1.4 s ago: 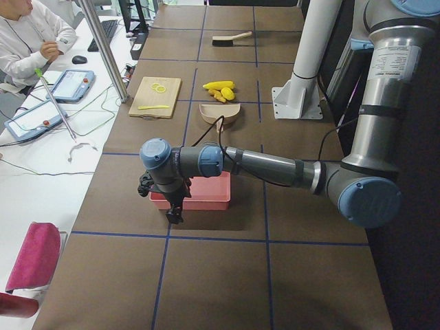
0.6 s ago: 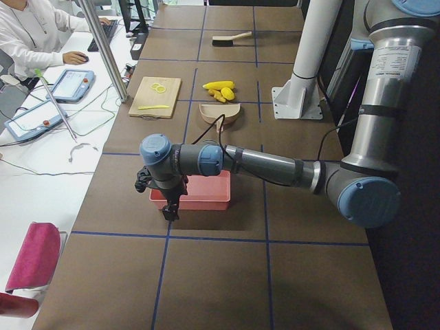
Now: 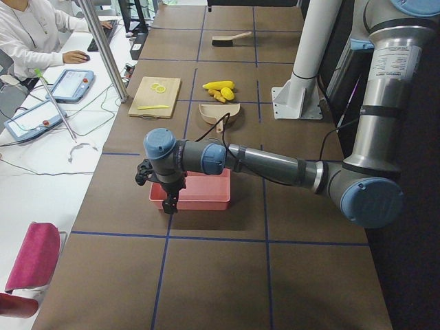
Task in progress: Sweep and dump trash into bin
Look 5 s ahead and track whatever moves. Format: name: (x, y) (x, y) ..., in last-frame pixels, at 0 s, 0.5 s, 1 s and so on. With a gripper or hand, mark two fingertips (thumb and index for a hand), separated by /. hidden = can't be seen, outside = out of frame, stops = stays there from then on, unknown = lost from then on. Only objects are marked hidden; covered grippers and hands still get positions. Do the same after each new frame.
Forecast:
wooden hand brush with black bristles: (229, 39) (229, 39) (229, 39) (229, 39) (229, 39) (224, 41) (218, 43) (213, 46) (213, 50) (214, 54) (218, 63)
hand (person's left) on the right: (105, 27)/(112, 27) (105, 26)/(112, 26) (105, 26)/(111, 25) (105, 25)/(111, 25) (104, 25)/(111, 24) (100, 28)/(106, 27) (95, 31)/(100, 31) (91, 33)/(96, 34) (90, 34)/(94, 36) stops
robot's left gripper: (175, 210)/(184, 188) (173, 184)/(186, 167) (171, 156)/(186, 143) (174, 142)/(188, 130) (181, 134)/(196, 123) (191, 128)/(207, 120) (203, 118)/(220, 116) (211, 122)/(227, 120) (215, 128)/(230, 126) (217, 130)/(226, 129) (217, 130)/(223, 129)
robot's right gripper: (212, 12)/(212, 6) (227, 22)/(227, 17) (236, 33)/(236, 27) (240, 38)/(239, 32) (242, 39)/(242, 35) (243, 38)/(243, 36) (236, 42)/(236, 40) (230, 45)/(230, 44) (229, 52)/(229, 50) (232, 57)/(231, 55) (237, 65)/(237, 63)

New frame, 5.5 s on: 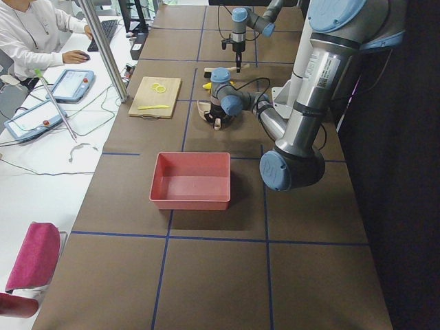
wooden hand brush with black bristles: (223, 72) (224, 74) (225, 81) (222, 80) (217, 76) (211, 67) (205, 46) (204, 44) stops
beige dustpan: (217, 113) (218, 113) (219, 106) (218, 101) (216, 98) (211, 94) (198, 95) (184, 121) (171, 146) (164, 171) (169, 194)
yellow toy corn cob: (219, 85) (219, 85) (219, 87) (218, 88) (216, 90) (212, 90) (198, 91) (186, 116) (174, 142) (169, 164) (180, 180)
knobbly toy ginger root: hidden hidden (212, 95) (210, 94) (207, 92) (201, 91) (186, 91) (172, 116) (158, 141) (154, 164) (167, 183)
yellow toy potato: hidden hidden (230, 99) hidden hidden hidden hidden hidden hidden (179, 173) (180, 190)
hand (person's right) on the left: (82, 58)/(89, 56) (82, 58)/(89, 56) (81, 58)/(88, 56) (81, 58)/(88, 56) (81, 58)/(88, 56) (81, 58)/(88, 56) (80, 57)/(87, 55) (73, 47)/(79, 47) (65, 37)/(70, 38) (55, 24)/(60, 25) (42, 5)/(44, 4)
hand (person's left) on the right: (89, 36)/(92, 39) (89, 36)/(93, 38) (100, 30)/(107, 30) (102, 28)/(110, 27) (101, 27)/(109, 26) (101, 27)/(108, 25) (101, 27)/(108, 25) outside outside outside outside
robot's left gripper: (215, 127)/(221, 127) (215, 124)/(221, 124) (216, 119)/(222, 119) (215, 116)/(221, 117) (213, 113)/(219, 114) (212, 110)/(218, 110) (196, 109)/(202, 109) (175, 133)/(182, 131) (166, 172)/(174, 171) (154, 196)/(163, 198) (138, 200)/(146, 205)
robot's right gripper: (240, 72)/(240, 70) (242, 76)/(242, 74) (244, 83)/(243, 81) (244, 92)/(244, 90) (241, 88)/(241, 86) (232, 70)/(232, 69) (222, 50)/(222, 49) (219, 45)/(220, 44) stops

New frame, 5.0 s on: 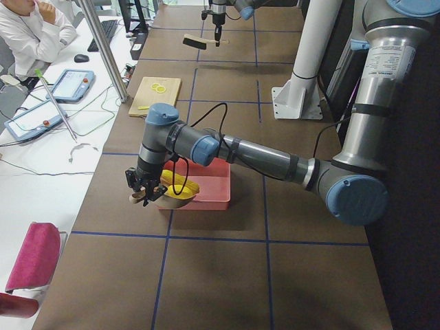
wooden hand brush with black bristles: (202, 41) (202, 41) (202, 39) (202, 37) (202, 35) (202, 33) (203, 33) (210, 32) (218, 32) (225, 31) (225, 37)
beige dustpan: (170, 195) (167, 197) (166, 159) (170, 121) (193, 108) (212, 105) (226, 110) stops
yellow toy corn cob: (181, 181) (187, 170) stops
knobbly toy ginger root: (168, 184) (174, 187) stops
yellow toy potato: (180, 191) (195, 195) stops
robot's left gripper: (138, 200)/(146, 205) (135, 199)/(142, 204) (127, 181)/(135, 186) (149, 133)/(157, 135) (184, 114)/(191, 115) (211, 120)/(217, 121) (223, 122)/(229, 122) (224, 123)/(231, 123) (207, 117)/(224, 118) (181, 126)/(201, 126) (177, 127)/(197, 125)
robot's right gripper: (219, 46)/(219, 45) (219, 46)/(219, 45) (219, 46)/(219, 45) (219, 41)/(219, 40) (219, 39)/(219, 38) (218, 39)/(219, 37) (218, 39)/(219, 37) (218, 39)/(219, 37) (227, 36)/(227, 35) (241, 33)/(241, 31) (241, 36)/(241, 34)

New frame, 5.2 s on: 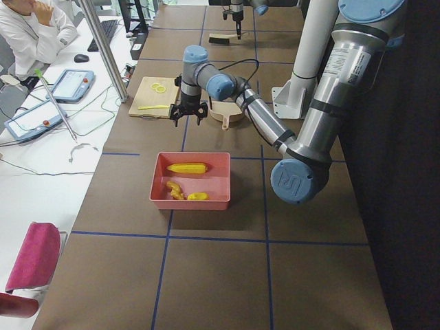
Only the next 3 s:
robot's left gripper: (177, 126)/(197, 125) (177, 126)/(197, 125) (166, 147)/(186, 140) (151, 197)/(168, 180) (163, 221)/(173, 198) (166, 213)/(173, 190) (168, 219)/(175, 196)
robot's right gripper: (241, 38)/(241, 36) (240, 39)/(240, 36) (231, 20)/(232, 16) (222, 3)/outside outside stops

